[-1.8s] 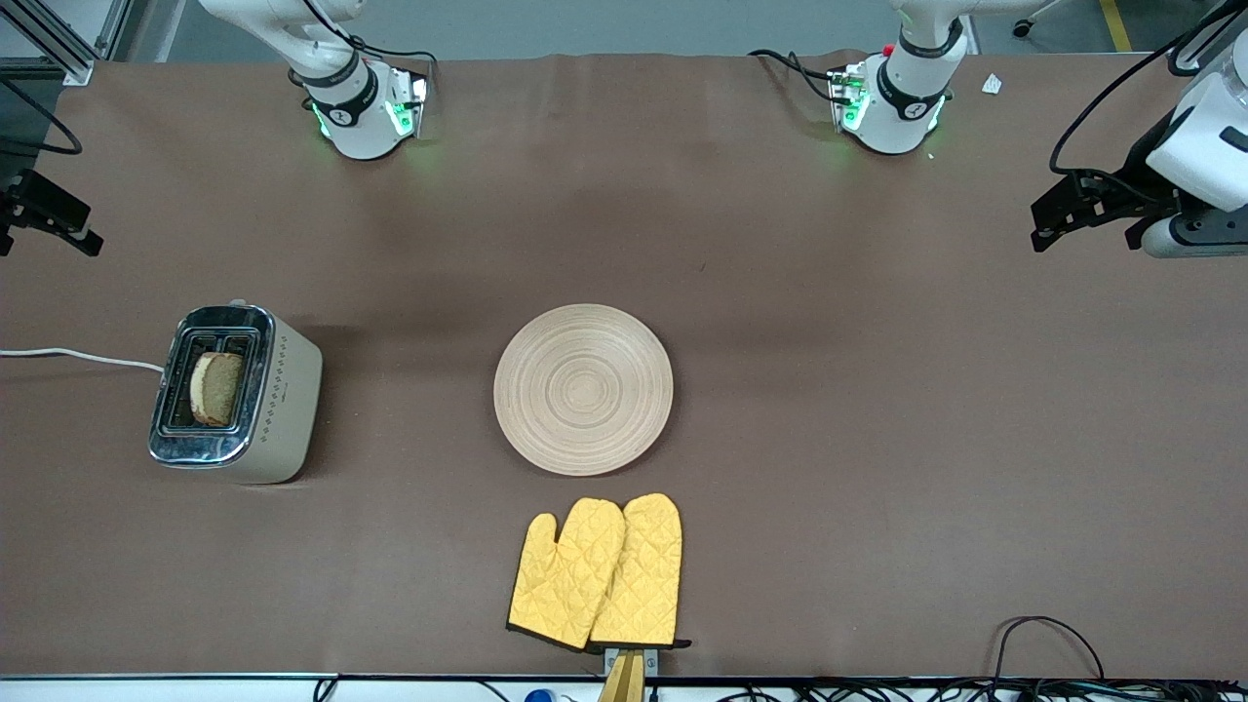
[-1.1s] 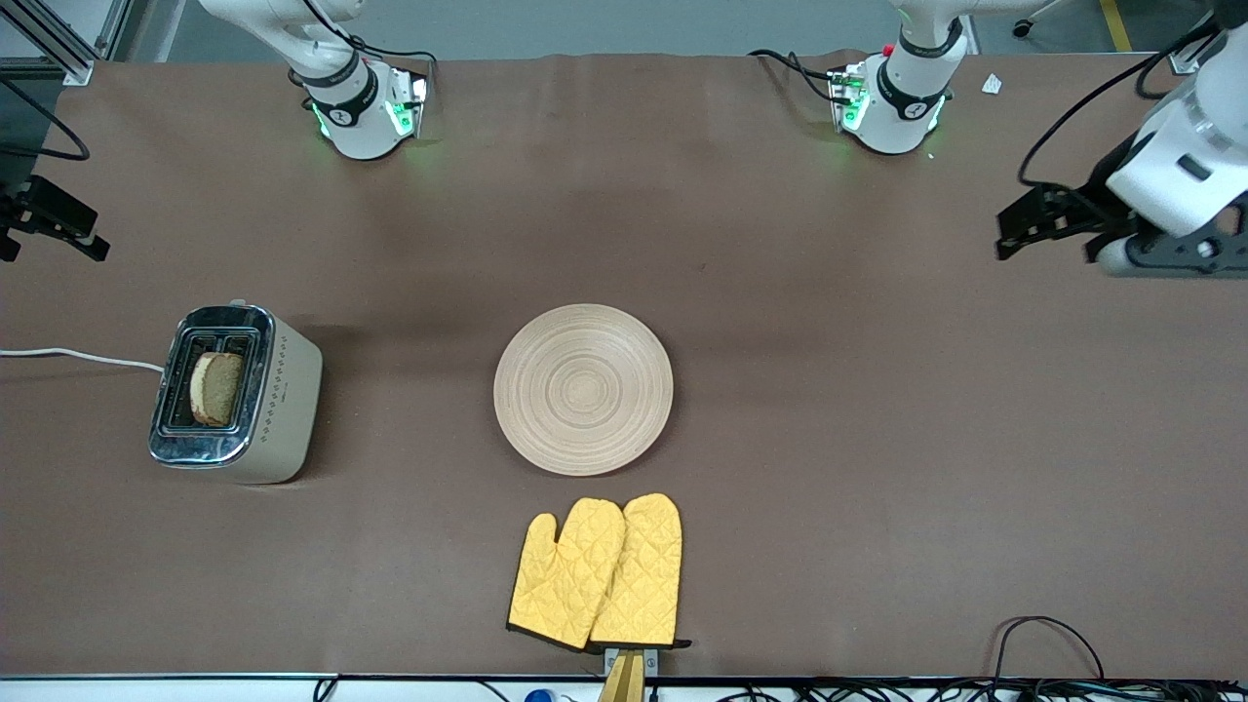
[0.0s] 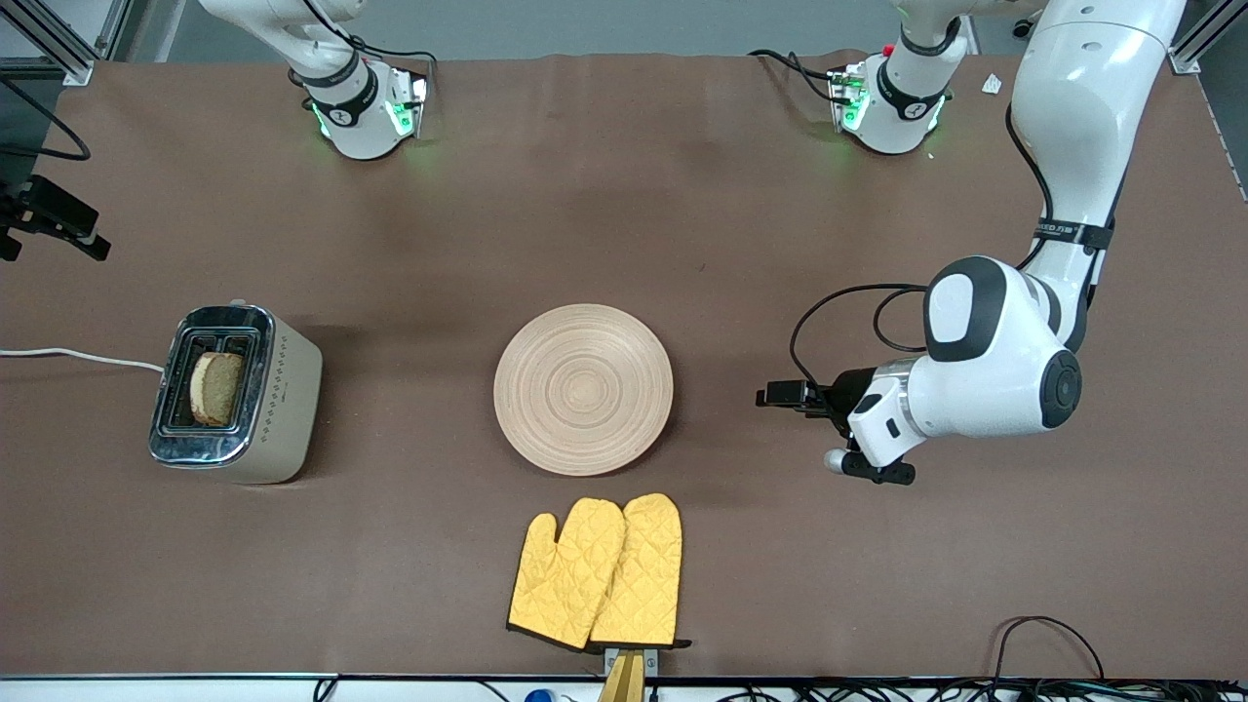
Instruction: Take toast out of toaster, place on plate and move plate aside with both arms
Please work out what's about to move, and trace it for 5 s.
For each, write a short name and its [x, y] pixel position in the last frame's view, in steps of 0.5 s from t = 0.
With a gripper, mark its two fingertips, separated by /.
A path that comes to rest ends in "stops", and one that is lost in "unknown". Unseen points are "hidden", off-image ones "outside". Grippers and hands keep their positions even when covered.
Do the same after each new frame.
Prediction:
slice of toast: [218, 388] [218, 388] [218, 388] [218, 388] [218, 388] [217, 388] [201, 370] [283, 351] [442, 357] [599, 374] [589, 386]
robot's right gripper: [19, 253]/[103, 253] [14, 251]/[99, 252] [20, 251]/[102, 253] [98, 346]/[164, 351] [159, 385]/[215, 389] [188, 389]/[208, 390] [153, 371]/[159, 371] [235, 339]/[241, 338] [443, 358]/[448, 357] [584, 365]/[589, 365] [547, 394]/[589, 397]

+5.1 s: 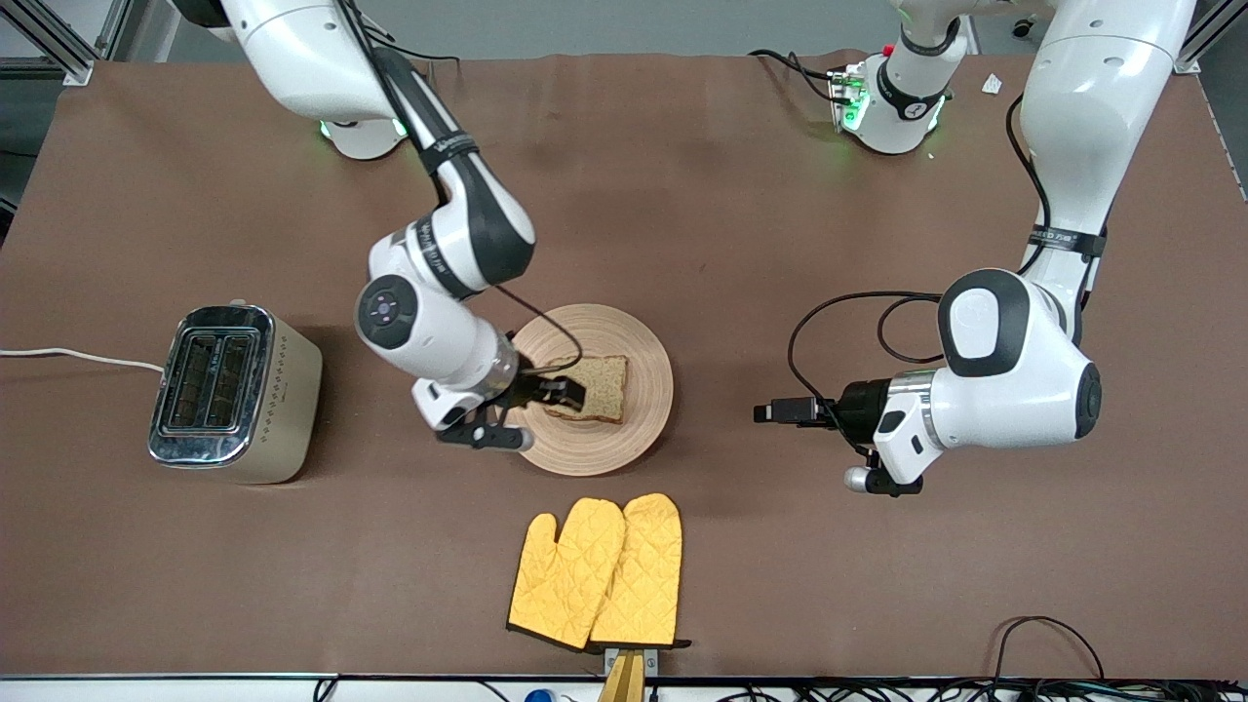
slice of toast: [585, 388] [585, 388] [585, 388] [585, 388] [586, 388] [589, 394] [602, 417] [680, 454] [822, 474] [894, 462] [896, 449]
round wooden plate: [583, 388] [583, 388] [583, 388] [583, 388] [584, 388] [588, 394] [600, 418] [679, 459] [823, 479] [898, 468] [900, 453]
robot's left gripper: [756, 415]/[794, 420] [735, 415]/[770, 423] [702, 413]/[720, 425] [665, 406]/[680, 416] [654, 402]/[666, 408] [652, 403]/[655, 405] [669, 433]/[672, 434] [760, 463]/[762, 464] [916, 480]/[917, 480] [993, 454]/[994, 455] [975, 441]/[976, 442]
robot's right gripper: [529, 403]/[578, 406] [366, 435]/[429, 435] [170, 376]/[238, 373] [59, 286]/[135, 282] [25, 230]/[110, 226] [10, 247]/[97, 244] [7, 248]/[95, 245] [12, 253]/[99, 251] [26, 246]/[110, 246] stops

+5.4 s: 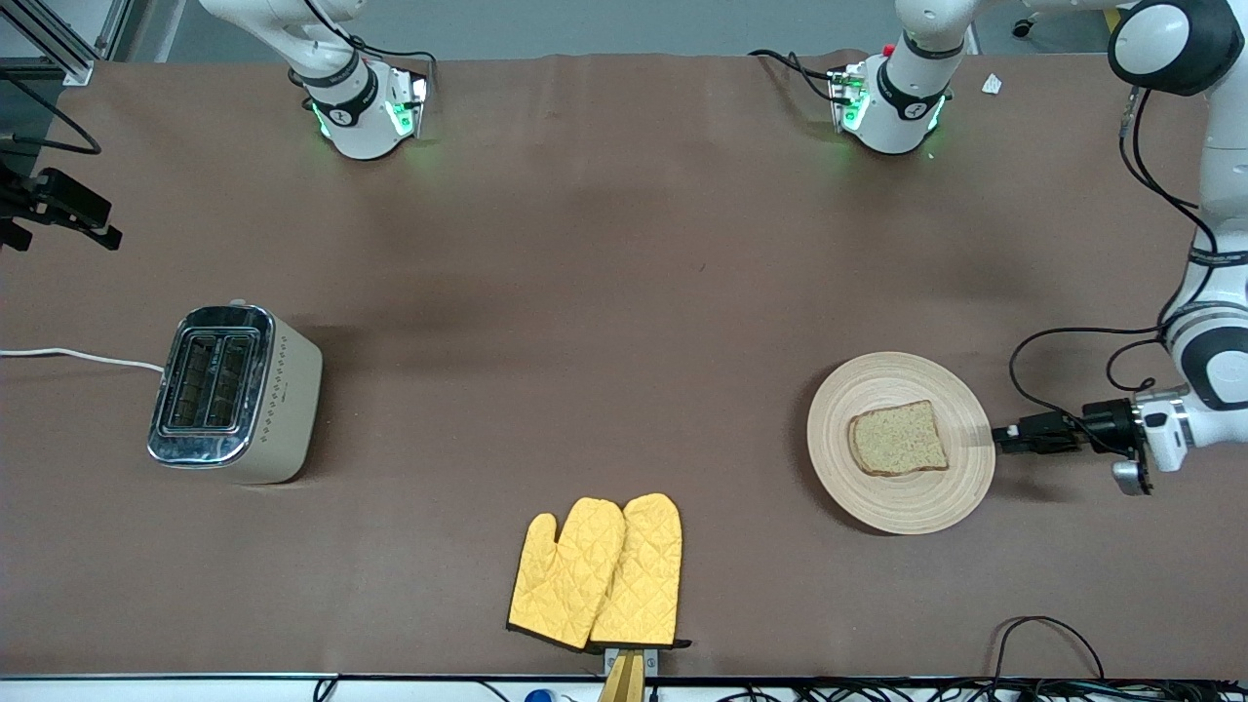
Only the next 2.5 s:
robot's left gripper: [992, 438]/[1000, 447] [1065, 448]/[1093, 460] [1059, 450]/[1110, 466] [1000, 416]/[1061, 426] [939, 353]/[1020, 366] [987, 266]/[1074, 272]

